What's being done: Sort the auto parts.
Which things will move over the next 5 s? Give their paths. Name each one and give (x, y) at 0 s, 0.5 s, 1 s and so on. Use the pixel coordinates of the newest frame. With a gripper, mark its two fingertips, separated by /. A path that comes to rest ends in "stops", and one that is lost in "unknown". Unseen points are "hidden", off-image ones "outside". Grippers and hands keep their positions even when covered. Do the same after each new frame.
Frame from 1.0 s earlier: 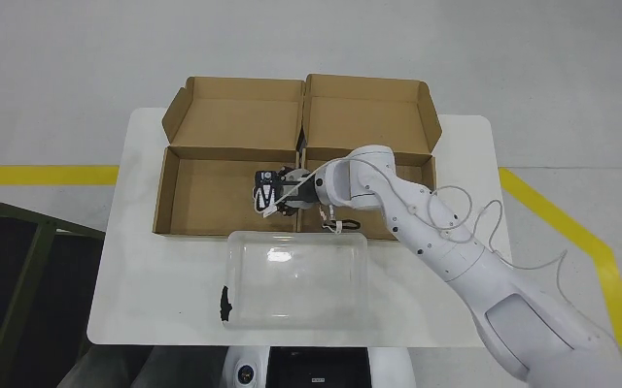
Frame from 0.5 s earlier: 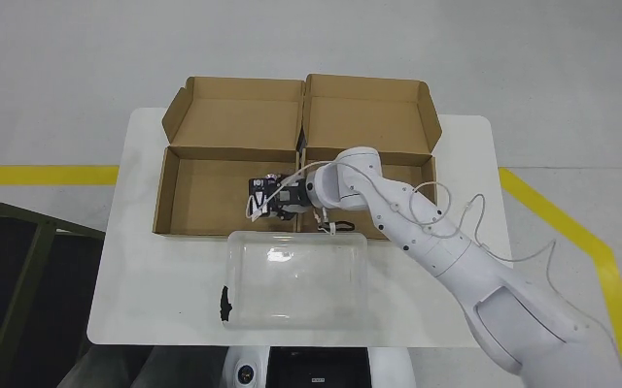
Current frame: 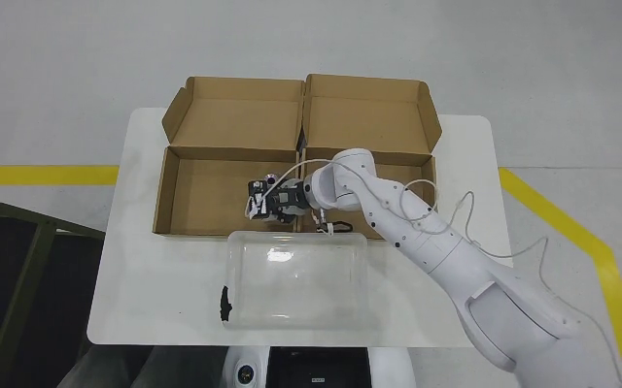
robot's right gripper: (264, 218)/(263, 195) (265, 220)/(264, 198) (263, 221)/(261, 193) (253, 214)/(252, 181) (256, 211)/(256, 174) (295, 190)/(304, 149) (355, 181)/(373, 143) (405, 195)/(431, 159) (441, 209)/(479, 169) (457, 231)/(513, 174) (457, 231)/(513, 173)

